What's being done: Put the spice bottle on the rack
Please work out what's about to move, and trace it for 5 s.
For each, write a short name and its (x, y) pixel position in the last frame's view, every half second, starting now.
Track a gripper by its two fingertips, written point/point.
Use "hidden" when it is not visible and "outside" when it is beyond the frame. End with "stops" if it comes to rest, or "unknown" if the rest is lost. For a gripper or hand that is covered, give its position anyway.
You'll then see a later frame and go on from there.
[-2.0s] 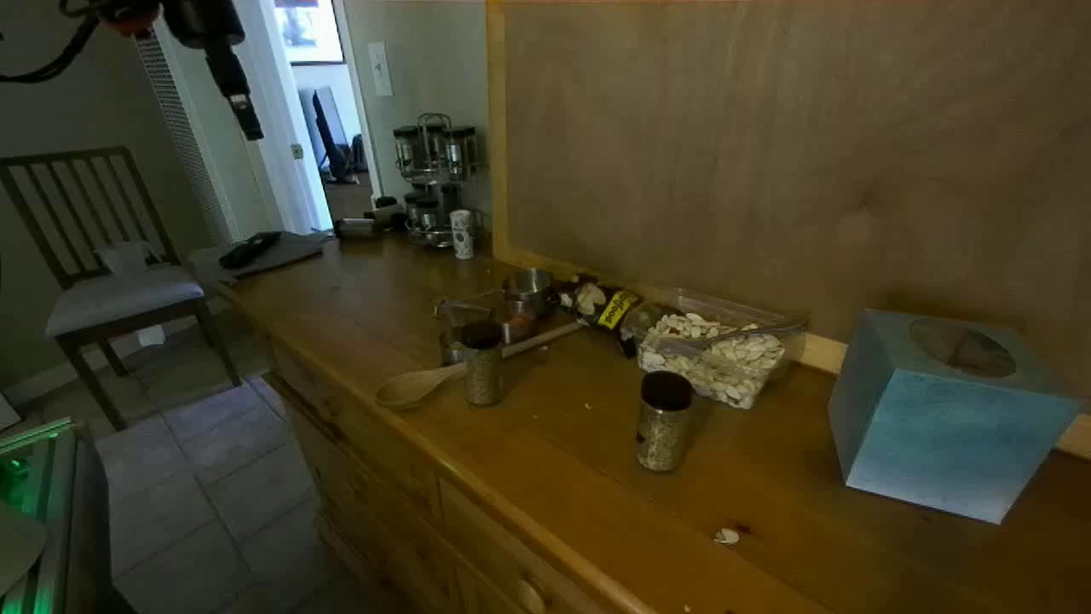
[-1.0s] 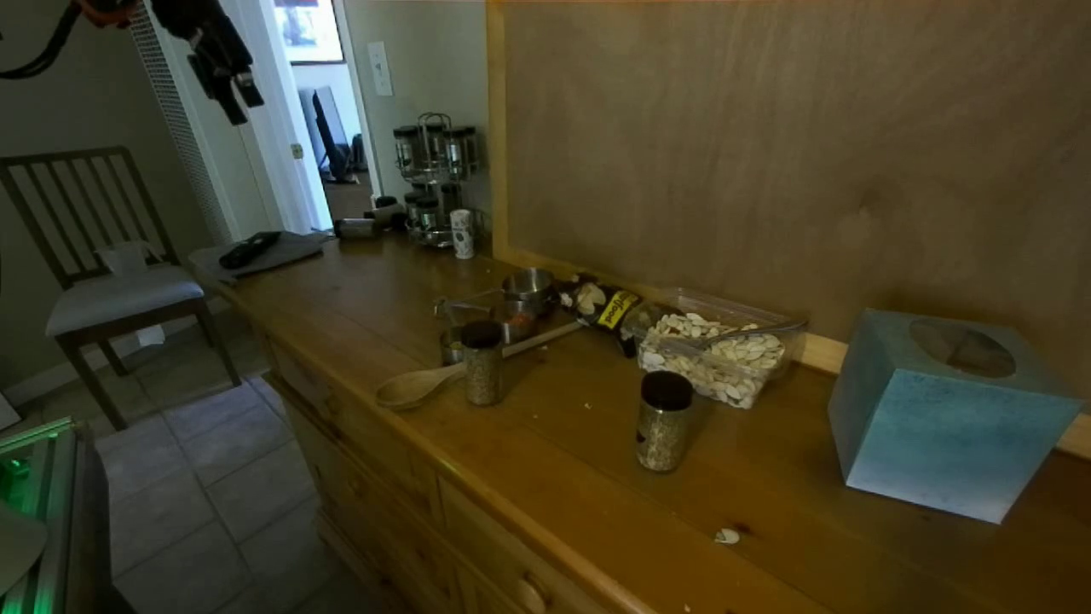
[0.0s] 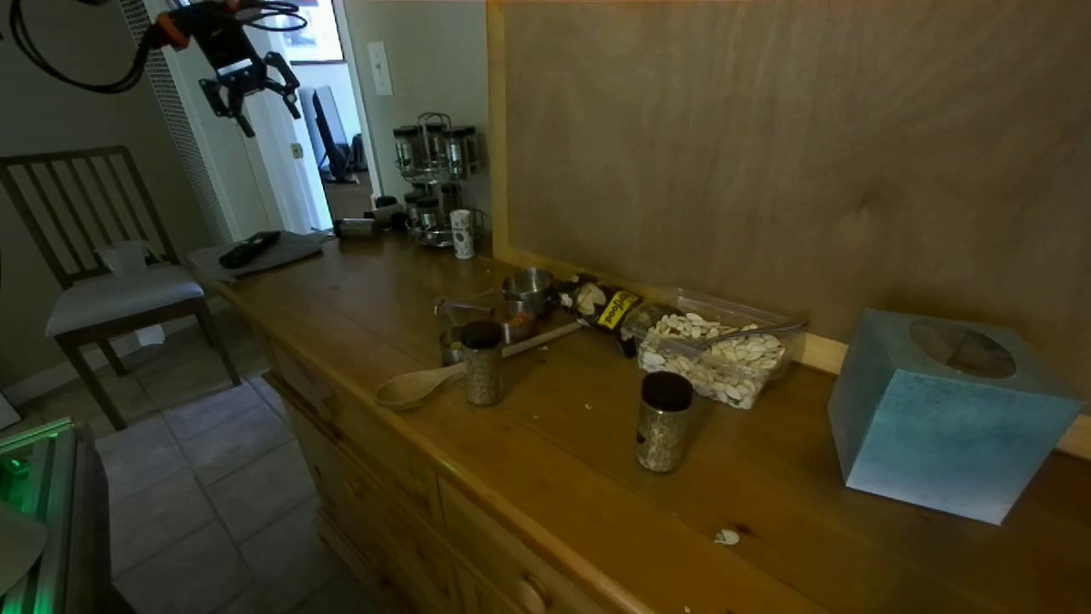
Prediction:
gripper: (297, 118)/(255, 135) (306, 115)/(263, 132) (298, 131)/(253, 148) (312, 162)/(272, 178) (325, 184)/(289, 200) (336, 199)/(302, 214) (347, 205)/(316, 222) (347, 210)/(320, 225) (354, 216)/(328, 229) (356, 220)/(337, 231) (356, 224)/(339, 233)

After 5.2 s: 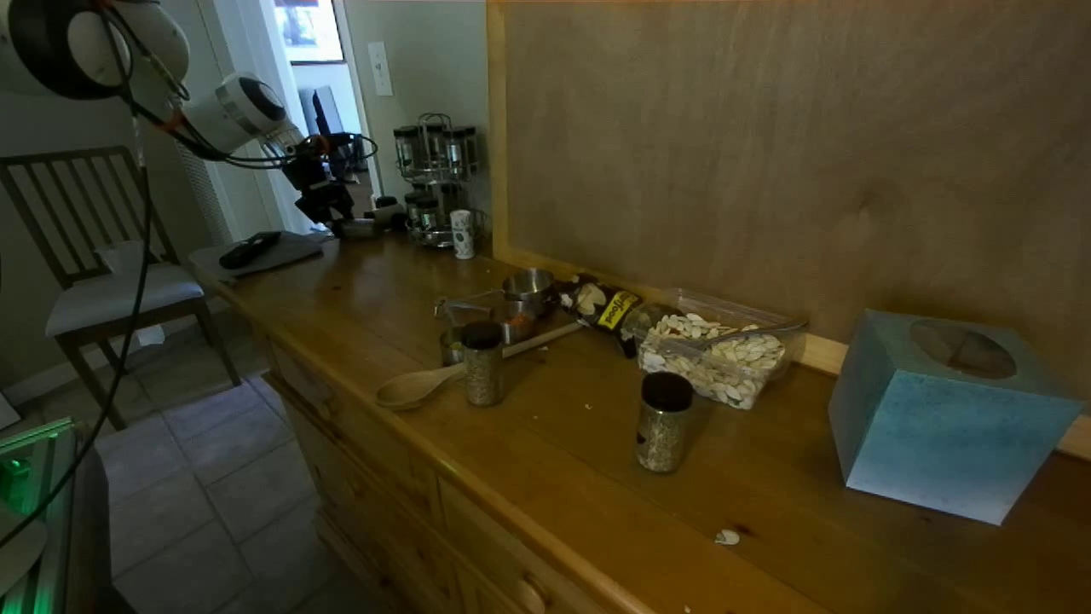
spice bottle with black lid: (355, 229) (353, 221) (320, 187) (282, 154) (273, 147) (279, 153) (281, 156) (323, 147) (347, 137) (362, 131) (368, 116)
gripper: (355, 226)/(341, 234) (355, 220)/(341, 226) (323, 182)/(303, 185) (291, 147)/(266, 149) (283, 134)/(257, 134) (294, 146)/(268, 145) (292, 146)/(267, 145) (337, 133)/(314, 130) (362, 124)/(341, 119) (373, 113)/(354, 110) (374, 97)/(355, 94)

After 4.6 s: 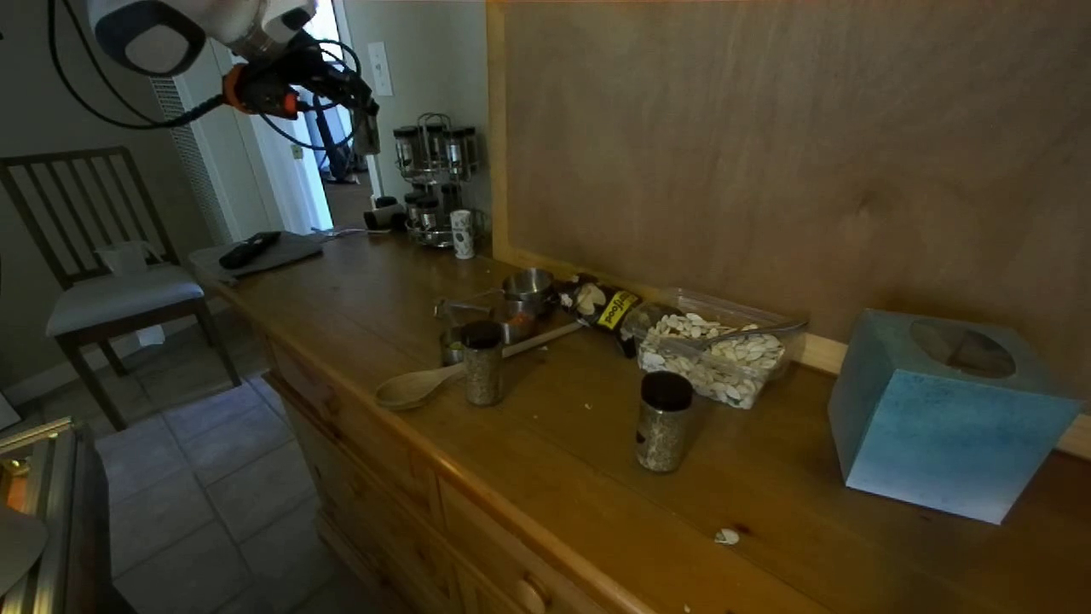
spice bottle with black lid: (365, 130) (369, 114) (385, 116) (399, 128) (411, 139) (411, 146) stops
gripper: (374, 111)/(355, 107) (376, 96)/(357, 92) (393, 97)/(375, 94) (407, 101)/(389, 99) (420, 125)/(403, 123) (422, 137)/(404, 135) (419, 140)/(392, 137) (417, 127)/(382, 123) (394, 116)/(359, 111) (358, 110)/(325, 104) (303, 83)/(268, 77)

